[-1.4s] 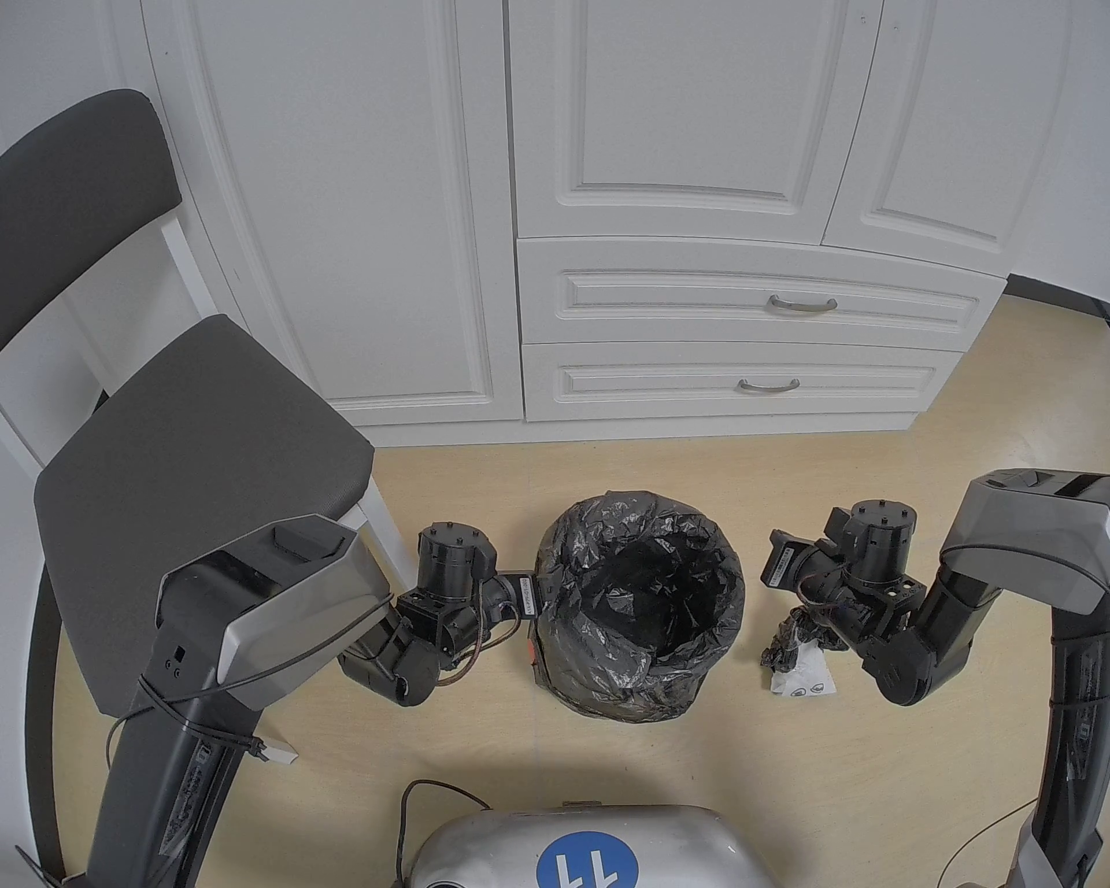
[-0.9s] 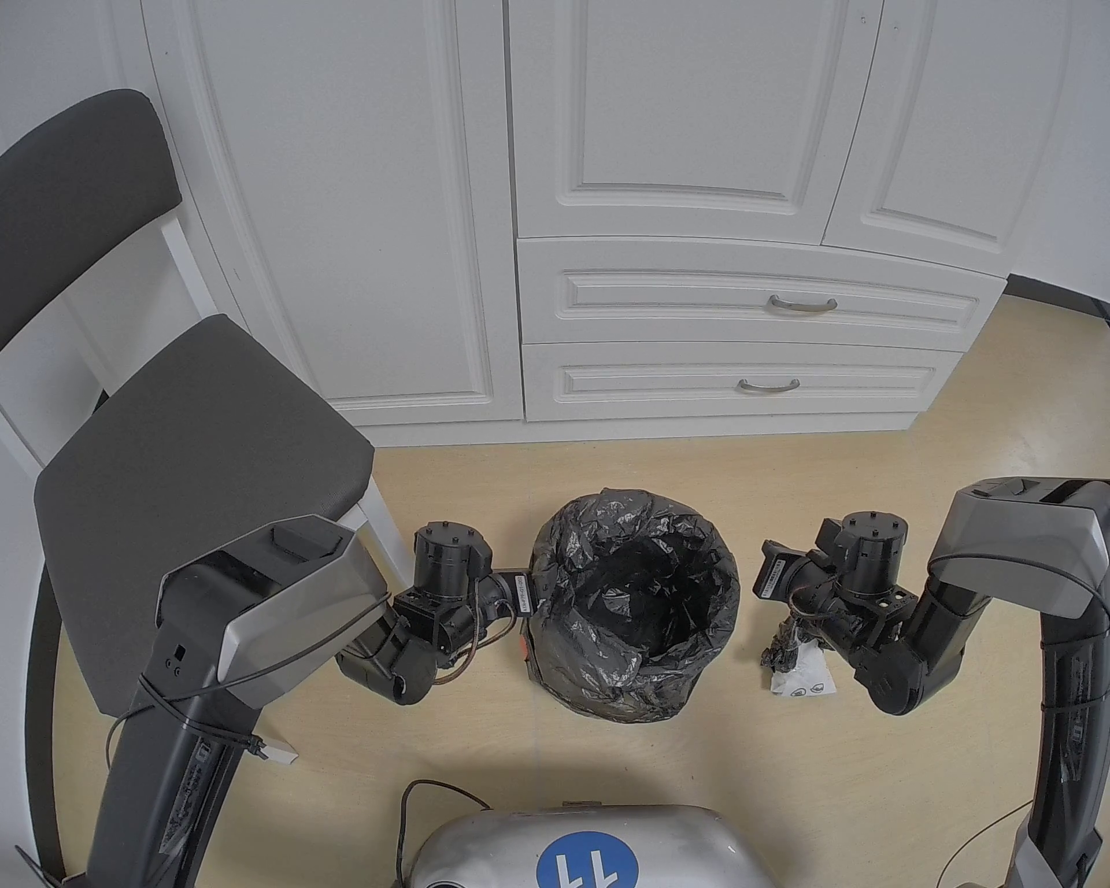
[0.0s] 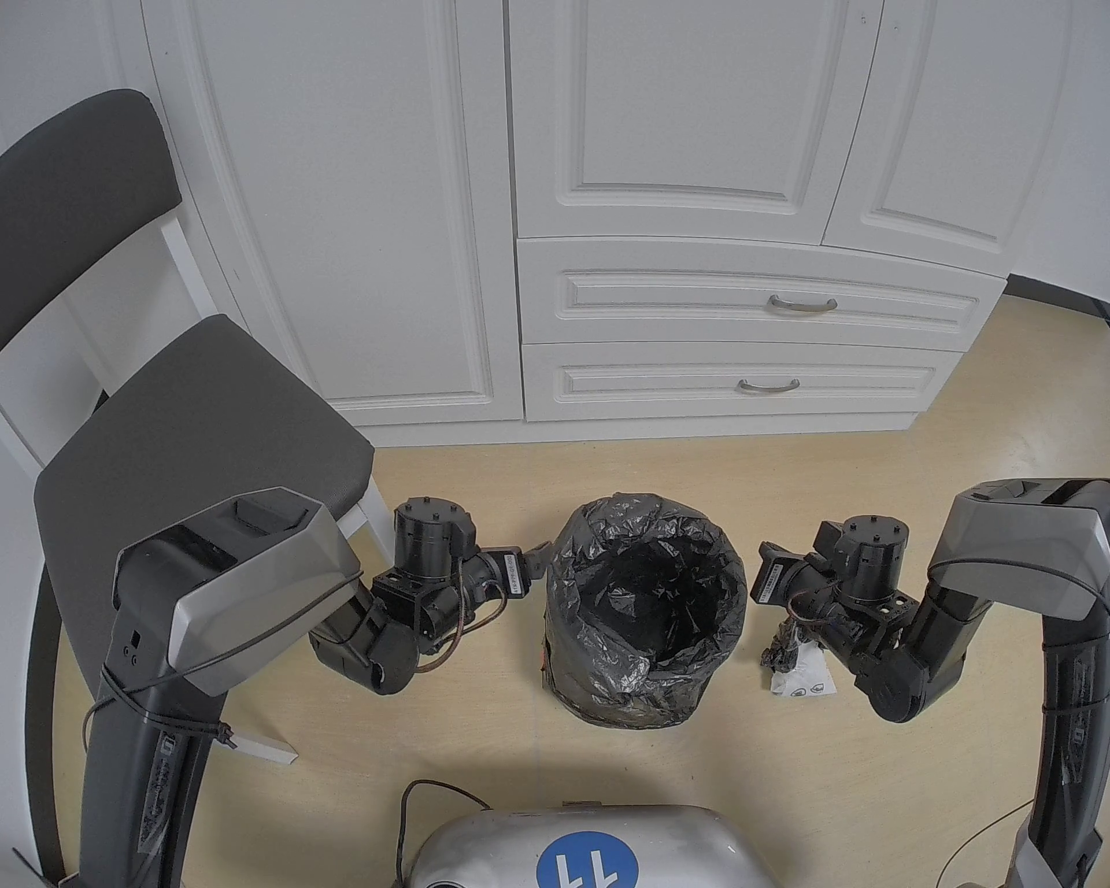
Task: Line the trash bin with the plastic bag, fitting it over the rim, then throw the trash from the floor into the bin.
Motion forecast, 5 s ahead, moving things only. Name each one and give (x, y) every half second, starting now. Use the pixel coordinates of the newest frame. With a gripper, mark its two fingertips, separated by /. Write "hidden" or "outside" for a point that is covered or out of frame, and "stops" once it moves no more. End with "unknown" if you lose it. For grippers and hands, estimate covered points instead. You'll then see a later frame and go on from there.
black plastic bag lining a bin: (643, 609) (639, 611) (634, 613) (630, 616) stops
robot's left gripper: (475, 553)/(548, 550) (503, 582)/(579, 587) (471, 563)/(545, 568) (462, 546)/(537, 549) (453, 545)/(526, 547) (454, 568)/(525, 569) (459, 585)/(529, 587) (438, 593)/(510, 594) (420, 578)/(500, 590) (443, 581)/(531, 607) (441, 562)/(537, 597)
robot's right gripper: (763, 547)/(766, 547) (757, 556)/(760, 556) (756, 560)/(760, 560) (757, 562)/(760, 562) (756, 564)/(760, 564) (755, 569)/(759, 569) (746, 581)/(749, 581) (764, 571)/(767, 571) (806, 542)/(815, 541) (807, 539)/(883, 518) (845, 610)/(919, 576)

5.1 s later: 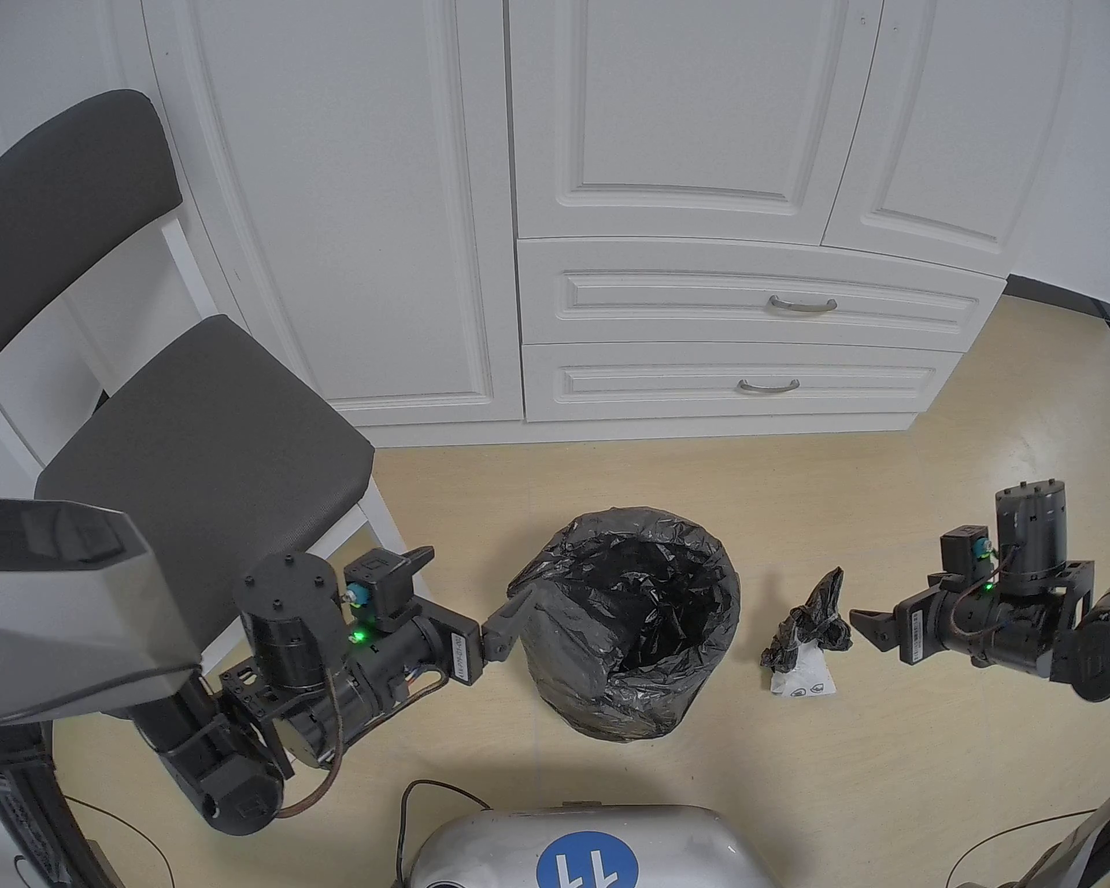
crumpled black and white trash: (807, 643) (807, 643) (807, 643) (807, 643) (806, 646) (804, 652) (803, 657) (836, 556) (774, 568) (666, 675) (644, 631)
robot's left gripper: (432, 558)/(529, 595) (279, 519)/(386, 553) (164, 468)/(263, 475) (117, 449)/(212, 449) (108, 441)/(202, 440) (110, 439)/(204, 437) (111, 442)/(206, 441) (111, 442)/(206, 441) (112, 443)/(207, 443) (112, 438)/(207, 437) (111, 434)/(206, 433)
robot's right gripper: (855, 614)/(929, 581) (905, 523)/(979, 503) (913, 456)/(976, 457) (873, 521)/(928, 528) (805, 588)/(857, 593) (786, 609)/(835, 612) (813, 612)/(815, 613) (847, 511)/(850, 511) (790, 516)/(793, 513) (673, 639)/(676, 636) (663, 578)/(666, 577)

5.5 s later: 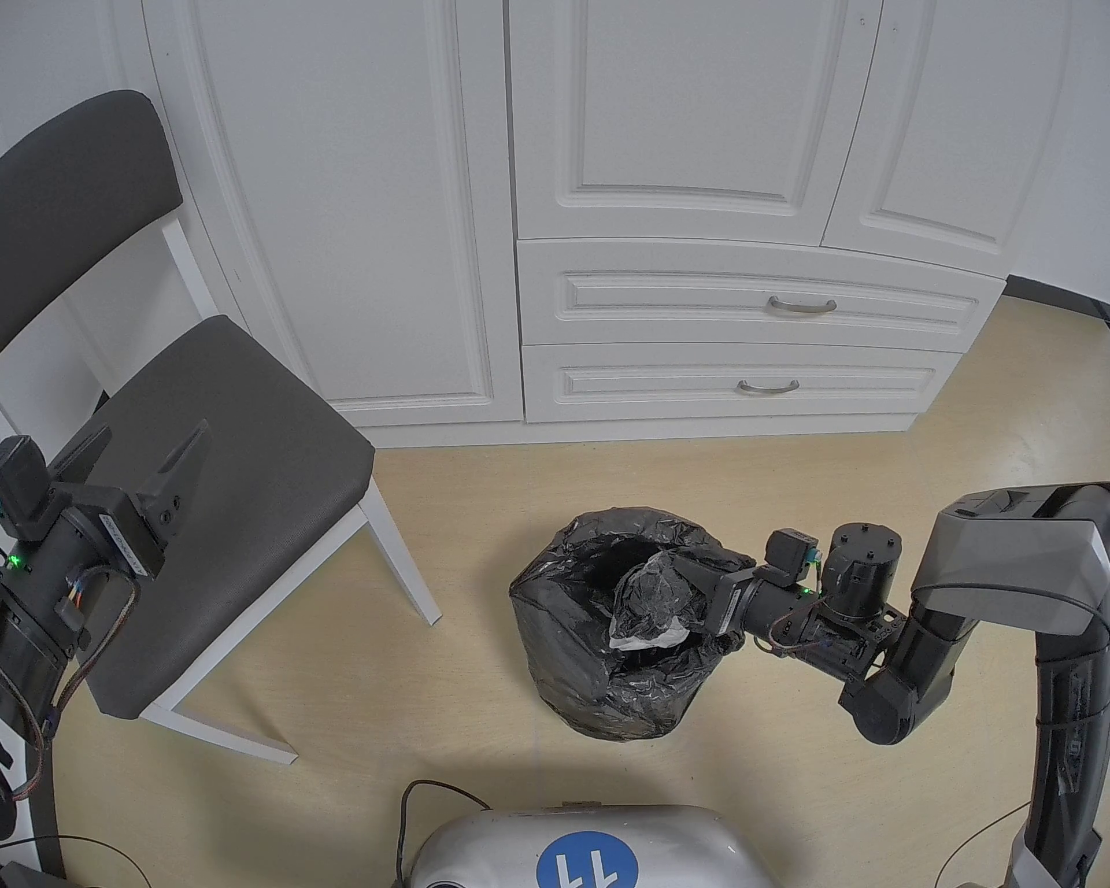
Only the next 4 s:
crumpled black and white trash: (664, 600) (649, 612) stops
robot's left gripper: (111, 437)/(206, 436) (111, 438)/(206, 437) (112, 439)/(206, 438) (113, 441)/(208, 441) (67, 404)/(163, 411) outside/(25, 379) outside outside (17, 732)/(93, 760)
robot's right gripper: (677, 562)/(680, 561) (659, 579)/(662, 579) (619, 571)/(680, 566) (644, 520)/(710, 513) (809, 478)/(883, 455) (982, 471)/(1044, 458) outside outside (1049, 739)/(1105, 705)

